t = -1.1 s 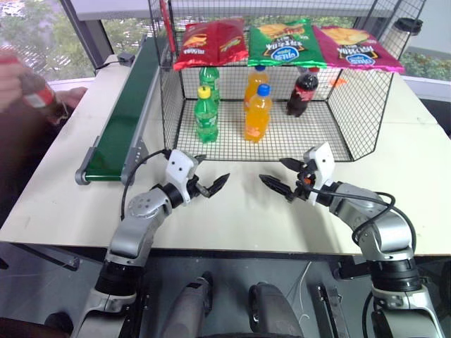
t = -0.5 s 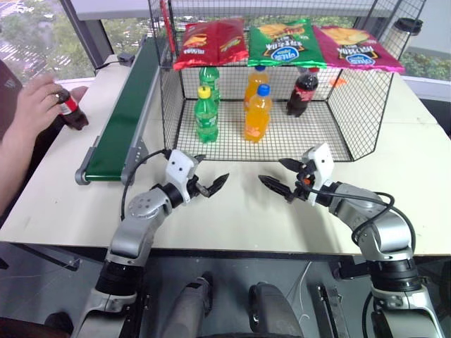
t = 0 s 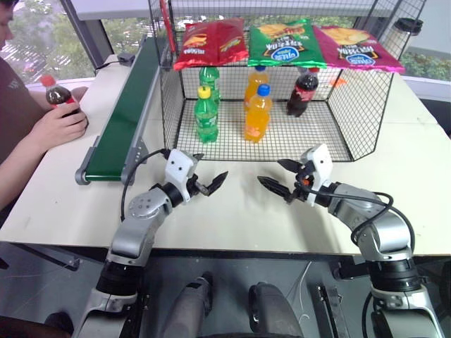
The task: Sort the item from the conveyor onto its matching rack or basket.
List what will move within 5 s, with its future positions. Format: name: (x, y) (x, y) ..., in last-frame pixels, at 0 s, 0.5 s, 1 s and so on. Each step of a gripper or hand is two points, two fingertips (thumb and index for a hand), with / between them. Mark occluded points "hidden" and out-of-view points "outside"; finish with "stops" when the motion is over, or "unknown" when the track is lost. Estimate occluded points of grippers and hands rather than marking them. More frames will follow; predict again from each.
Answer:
cola bottle with red cap: (63, 104) (86, 86) (115, 63) (141, 48) (133, 65) (124, 83) (111, 105) (103, 125) (102, 118) (174, 112) (232, 143)
left gripper: (204, 154)/(228, 171) (203, 156)/(226, 174) (201, 158)/(223, 178) (197, 158)/(218, 180) (142, 147)/(173, 156) (98, 138)/(136, 138) (95, 137)/(133, 136) (96, 135)/(133, 135) (97, 127)/(133, 125) (171, 122)/(200, 132) (227, 148)/(250, 164)
right gripper: (256, 177)/(277, 161) (255, 177)/(275, 161) (254, 177)/(273, 160) (250, 177)/(268, 156) (239, 173)/(255, 147) (230, 171)/(246, 141) (233, 173)/(249, 146) (234, 173)/(251, 146) (236, 173)/(253, 146) (241, 154)/(260, 129) (248, 130)/(270, 111)
human hand on the left: (56, 108)/(79, 105) (80, 89)/(102, 87) (109, 65)/(131, 63) (118, 35)/(135, 50) outside outside outside outside outside outside outside

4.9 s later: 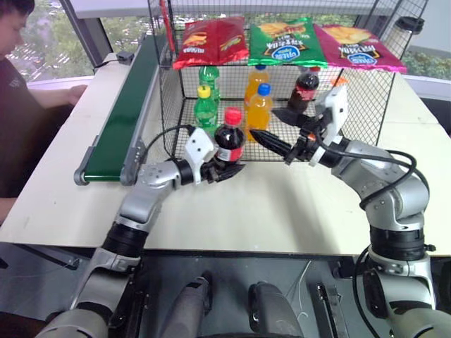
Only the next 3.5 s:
cola bottle with red cap: (228, 144) (247, 142) (259, 142) (261, 144) (285, 123) (307, 119) stops
left gripper: (223, 149)/(246, 164) (242, 147)/(264, 161) (252, 149)/(273, 165) (255, 138)/(284, 161) (230, 143)/(250, 168) (222, 141)/(245, 162) (224, 138)/(249, 158) (230, 135)/(254, 156)
right gripper: (249, 130)/(271, 111) (243, 131)/(266, 111) (247, 120)/(262, 108) (249, 122)/(264, 110) (279, 98)/(294, 89) (307, 91)/(321, 86) (312, 86)/(331, 83) (307, 80)/(335, 80)

